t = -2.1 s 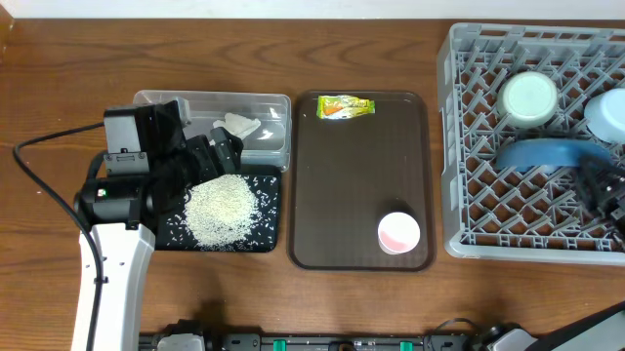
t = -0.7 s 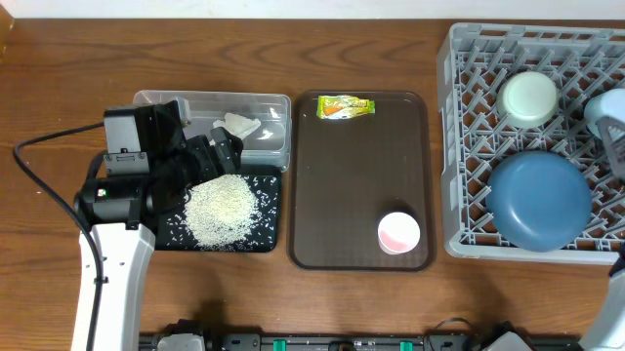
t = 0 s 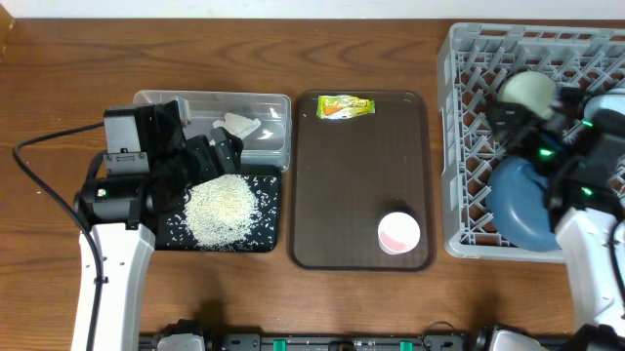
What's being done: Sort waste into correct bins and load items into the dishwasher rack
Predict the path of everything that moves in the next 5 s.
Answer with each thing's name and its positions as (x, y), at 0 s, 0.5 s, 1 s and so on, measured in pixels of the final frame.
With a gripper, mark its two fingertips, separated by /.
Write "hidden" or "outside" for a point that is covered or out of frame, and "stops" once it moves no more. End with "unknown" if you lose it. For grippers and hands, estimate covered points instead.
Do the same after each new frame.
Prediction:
robot's left gripper: (197, 160)/(240, 144) (197, 160)/(240, 144) (197, 160)/(240, 144) (197, 160)/(240, 144) (197, 160)/(240, 144) (197, 160)/(240, 144) (197, 160)/(240, 144) (197, 160)/(240, 144) (197, 160)/(240, 144) (224, 109)/(265, 100) (294, 88)/(338, 85)
robot's right gripper: (478, 104)/(498, 114) (446, 99)/(462, 99) (440, 117)/(448, 116) (450, 107)/(463, 106) (451, 127)/(458, 126) (453, 138)/(458, 137) (447, 119)/(473, 115) (353, 141)/(378, 125) (358, 141)/(401, 118) (403, 144)/(454, 135) (418, 143)/(469, 140)

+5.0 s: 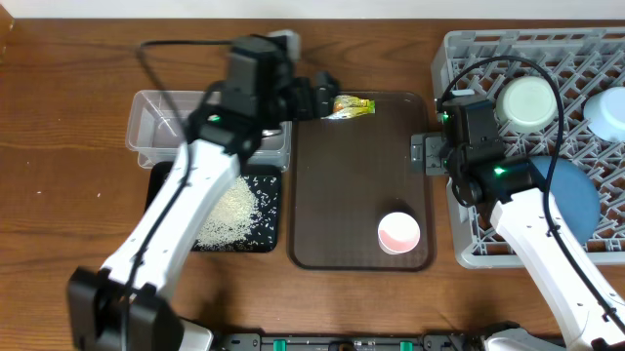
yellow-green snack wrapper: (345, 107) (345, 107) hidden (345, 107) (346, 106) (351, 102) hidden hidden hidden (252, 137) hidden
robot's left gripper: (294, 88)/(338, 85) (319, 84)/(363, 86) (350, 96)/(389, 107) (342, 102)/(380, 115) (342, 105)/(378, 120) (345, 109)/(365, 118) (353, 115)/(354, 115) (304, 87)/(305, 87) (211, 111)/(236, 109) (236, 133)/(265, 130) (310, 195)/(335, 200)
robot's right gripper: (418, 143)/(469, 140) (439, 140)/(491, 146) stops

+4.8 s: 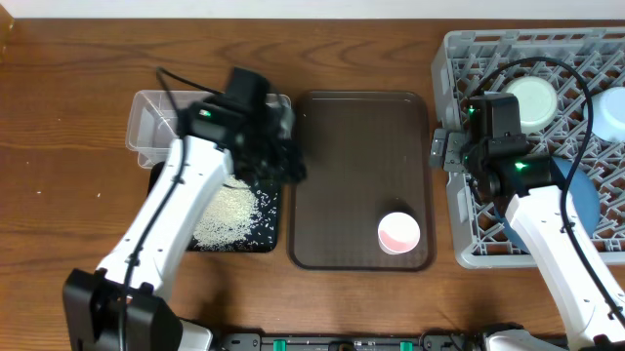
pink cup: (398, 233) (398, 233) (398, 233) (398, 233) (398, 233) (397, 236) (399, 241) stops
robot's left gripper: (280, 177)/(306, 176) (336, 211)/(362, 222) (353, 213)/(379, 224) (354, 214)/(380, 224) (356, 221)/(381, 231) (362, 228)/(384, 237) (366, 222)/(373, 225) (331, 165)/(338, 165) (306, 177)/(341, 179) (358, 211)/(379, 222) (376, 226)/(397, 239)
robot's right gripper: (438, 141)/(489, 146) (438, 141)/(489, 147) (438, 141)/(489, 147) (438, 141)/(489, 146) (438, 141)/(489, 147) (438, 141)/(489, 147) (437, 141)/(488, 147) (416, 141)/(464, 142) (406, 141)/(452, 139) stops

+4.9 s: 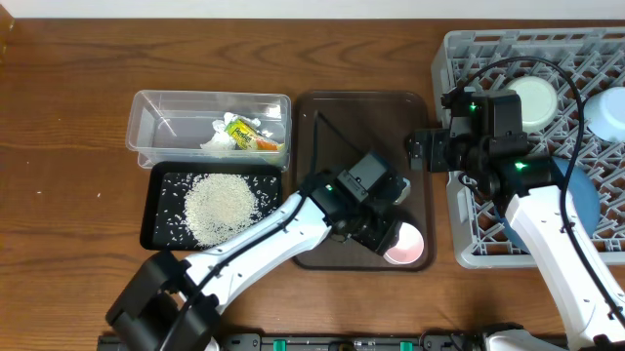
pink cup: (402, 243) (398, 242) (390, 237) (388, 222) (356, 175) (350, 164) (346, 155) (353, 151) (360, 146) (388, 135) (428, 125)
robot's left gripper: (375, 228)/(397, 241) (369, 225)/(386, 233) (375, 227)/(377, 229) (375, 218)/(376, 219) (334, 168)/(335, 168) (317, 153)/(318, 153) (333, 147)/(333, 147) (342, 148)/(343, 148) (337, 143)/(343, 146) (295, 128)/(312, 129) (279, 147)/(299, 145)
robot's right gripper: (405, 141)/(451, 139) (405, 141)/(451, 139) (405, 141)/(451, 139) (405, 141)/(451, 139) (405, 141)/(451, 139) (363, 162)/(382, 133) (363, 181)/(364, 143) (355, 178)/(355, 155) (356, 172)/(357, 149) (373, 154)/(383, 138) (425, 143)/(452, 141)

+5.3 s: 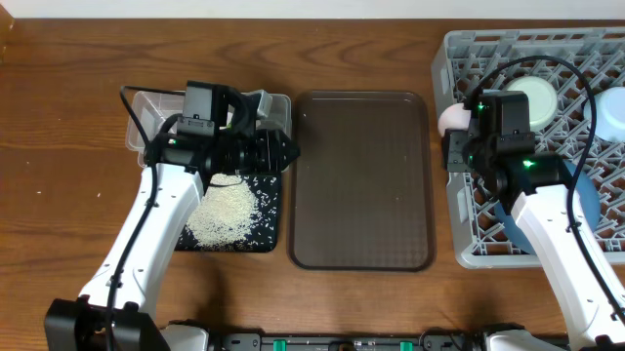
pink cup: (460, 122) (493, 123) (491, 130) (487, 139) (487, 141) (486, 147) stops
robot's left gripper: (279, 154)/(298, 152) (281, 158)/(300, 156) (289, 160)/(308, 159) (289, 160)/(308, 158) (289, 160)/(308, 159) (289, 160)/(308, 159) (286, 159)/(307, 158) (254, 137)/(288, 131) (236, 135)/(276, 125) stops
robot's right gripper: (449, 142)/(477, 144) (479, 141)/(509, 146) (480, 148)/(510, 154) (475, 155)/(503, 160) (473, 155)/(505, 161) (471, 155)/(508, 162) (455, 137)/(504, 146) (428, 129)/(472, 136) (427, 129)/(471, 136) (427, 131)/(471, 138) (460, 123)/(513, 125)

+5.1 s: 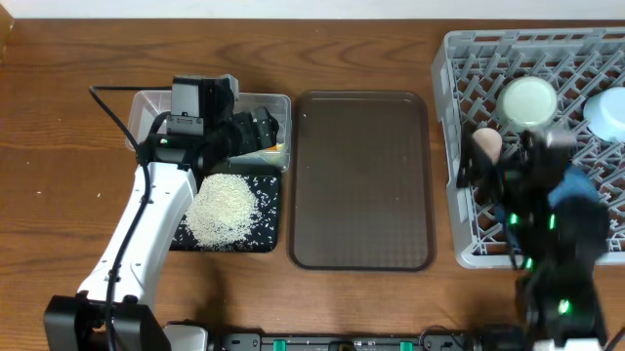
robot's left gripper: (235, 135)/(276, 124) (235, 135)/(276, 124) (235, 135)/(276, 124) (235, 135)/(276, 124) (235, 135)/(276, 124) (235, 135)/(276, 124) (232, 135)/(274, 124) (217, 167)/(260, 158) (202, 202)/(245, 196) (192, 204)/(235, 197) (183, 204)/(226, 197)
robot's right gripper: (464, 136)/(519, 135) (460, 181)/(511, 178) (457, 195)/(506, 195) (450, 202)/(504, 197) stops

